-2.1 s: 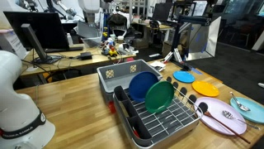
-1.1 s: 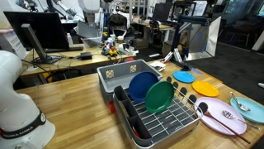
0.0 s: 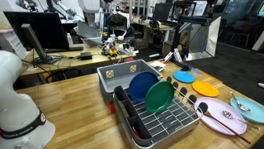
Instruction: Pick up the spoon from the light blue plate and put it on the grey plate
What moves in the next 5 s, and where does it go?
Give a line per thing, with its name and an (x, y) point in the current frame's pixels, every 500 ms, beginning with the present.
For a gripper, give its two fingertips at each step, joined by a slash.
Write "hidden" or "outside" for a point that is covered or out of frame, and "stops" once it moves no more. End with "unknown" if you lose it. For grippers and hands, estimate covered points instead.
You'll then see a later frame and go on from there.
gripper: outside outside outside/(261, 92) outside/(258, 91) (251, 90)/(238, 89) (243, 89)/(231, 89) (242, 92)/(231, 93) (240, 93)/(229, 95) (238, 94)/(228, 96) (237, 95)/(228, 97) (233, 96)/(230, 97)

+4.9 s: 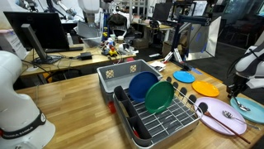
silver slotted spoon: (240, 103) (242, 103) (242, 101) (241, 97) (245, 93) (247, 93) (240, 95) (232, 97) (223, 99) (217, 96) (214, 98)
gripper: (234, 96)/(229, 97) (232, 96)/(230, 97) (231, 94)/(230, 94) (230, 90)/(229, 91) (230, 88)/(229, 89) (231, 89)/(231, 90) (229, 90)/(229, 92) (221, 99)/(222, 101) (211, 100)/(213, 102) (206, 96)/(208, 98) (204, 95)/(206, 97)

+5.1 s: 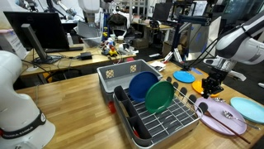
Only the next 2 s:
silver slotted spoon: (213, 99) (212, 102) (211, 104) (211, 106) (211, 107)
gripper: (203, 97)/(205, 98) (202, 101)/(204, 103) (201, 103)/(203, 104) (202, 105)/(203, 106) (201, 105)/(202, 107)

